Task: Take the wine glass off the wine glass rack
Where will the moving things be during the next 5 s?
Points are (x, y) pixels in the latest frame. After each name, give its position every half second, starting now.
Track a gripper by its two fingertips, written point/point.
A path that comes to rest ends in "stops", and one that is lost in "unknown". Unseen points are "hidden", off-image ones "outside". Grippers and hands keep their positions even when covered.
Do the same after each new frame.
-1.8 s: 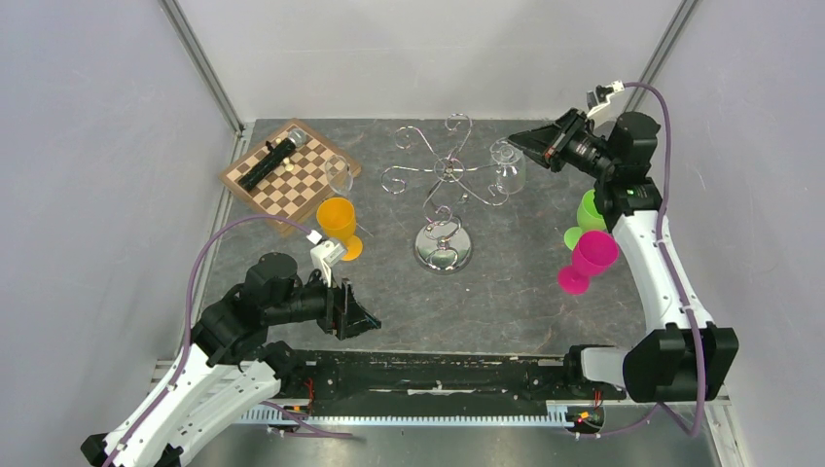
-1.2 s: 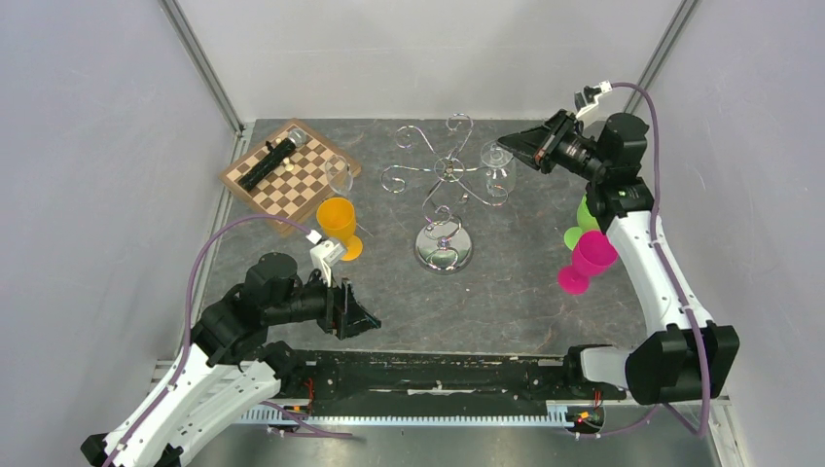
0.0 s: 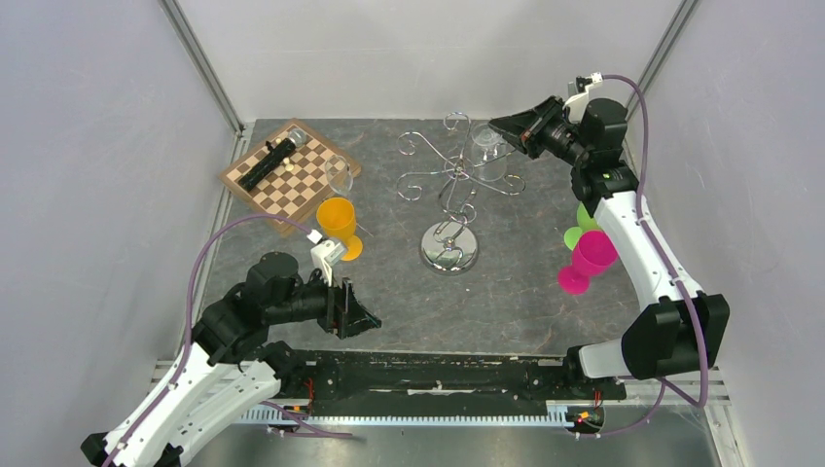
clear wine glass: (487, 148) (489, 138) (497, 130) (534, 139) (548, 170) (538, 220) (515, 265) (484, 280) (452, 293) (423, 288) (412, 276)
robot's left gripper: (365, 309)/(380, 321) (365, 309)/(380, 320) (365, 309)/(380, 320) (365, 309)/(380, 320) (364, 309)/(380, 320) (365, 304)/(380, 311) (364, 307)/(376, 307) (364, 314)/(370, 307) (363, 317)/(368, 308) (366, 317)/(369, 307) (376, 299)/(371, 288)
robot's right gripper: (494, 122)/(494, 123) (490, 110)/(491, 112) (500, 101)/(501, 102) (541, 105)/(542, 106) (555, 143)/(556, 144) (540, 202)/(541, 202) (515, 247)/(516, 247) (493, 268)/(494, 268) (443, 300)/(444, 299) (418, 305)/(418, 304) (410, 300)/(411, 298)

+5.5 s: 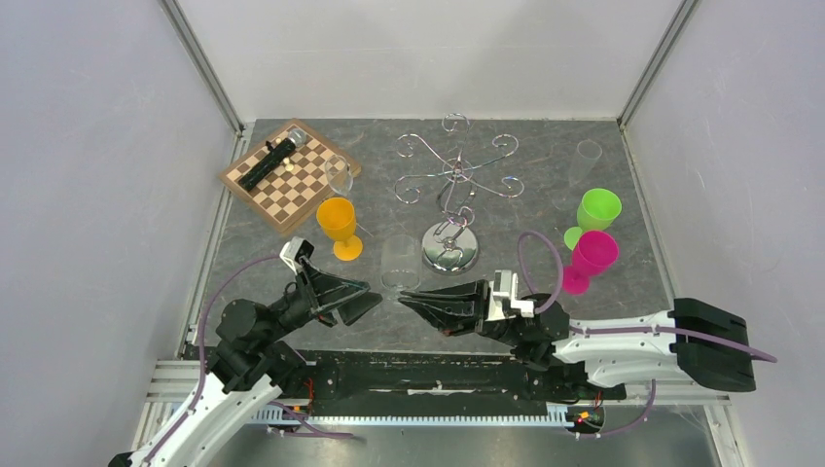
clear wine glass: (401, 268) (379, 270) (372, 268) (371, 268) (375, 272) (379, 277) (379, 300) (366, 329) (365, 351) (358, 360) (356, 362)
robot's left gripper: (381, 293)/(370, 282) (382, 296)/(369, 286) (382, 296)/(373, 290) (379, 293)/(374, 290) (381, 294)/(377, 291) (385, 301)/(383, 299) (382, 325)/(380, 325) (364, 351)/(363, 353) (355, 370)/(355, 373) (348, 378)/(348, 381) (346, 380)/(345, 384)
robot's right gripper: (401, 296)/(401, 294) (380, 302)/(380, 299) (370, 304)/(370, 302) (370, 304)/(370, 302) (372, 304)/(372, 302) (397, 312)/(401, 282) (401, 304)/(408, 266) (429, 327)/(430, 283) (415, 354)/(407, 315) (407, 365)/(396, 334) (394, 375)/(381, 351)

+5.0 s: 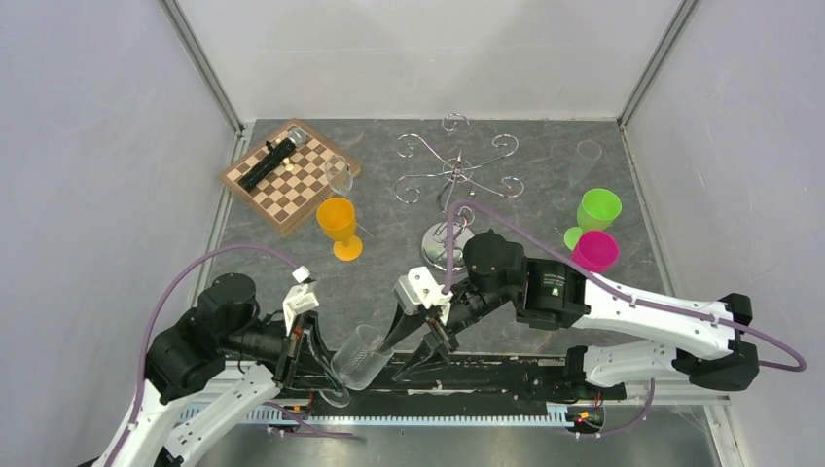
clear wine glass: (356, 362) (353, 364) (351, 368) (352, 366) (372, 365) hidden hidden hidden hidden hidden (361, 266)
robot's left gripper: (346, 380)/(345, 384) (344, 382)/(344, 385) (342, 385)/(341, 388) (343, 369)/(342, 387) (344, 347)/(349, 366) (334, 314)/(347, 330) (314, 297)/(329, 311) stops
robot's right gripper: (393, 376)/(380, 351) (383, 377)/(376, 365) (375, 373)/(375, 372) (376, 373)/(376, 372) (393, 369)/(393, 369) (395, 350)/(394, 349) (370, 316)/(370, 316) (353, 293)/(353, 292) (355, 278)/(355, 277) stops

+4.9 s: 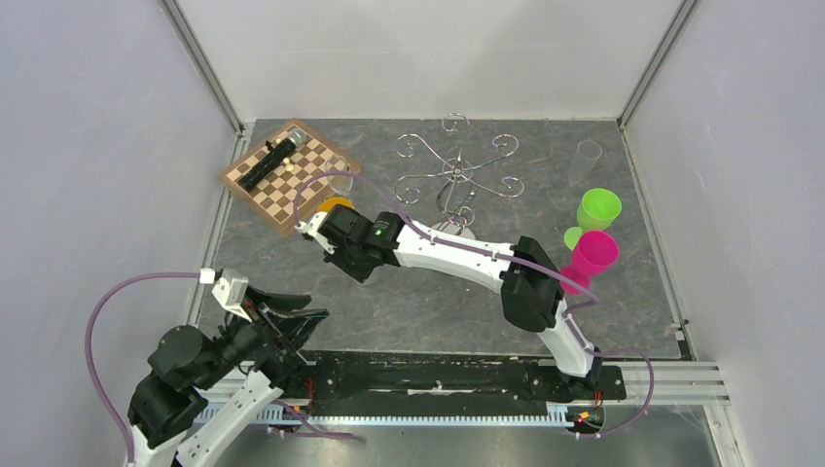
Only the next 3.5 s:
robot's left gripper: (312, 296)/(326, 308) (311, 295)/(326, 307) (310, 294)/(327, 308) (305, 292)/(323, 306) (305, 283)/(324, 296) (324, 270)/(344, 282) (339, 260)/(359, 272) (343, 257)/(363, 268)
robot's right gripper: (357, 272)/(357, 271) (349, 272)/(354, 263) (346, 259)/(360, 240) (354, 269)/(378, 230) (378, 289)/(400, 248) (421, 287)/(447, 248) (472, 263)/(508, 233) (508, 239)/(555, 223)

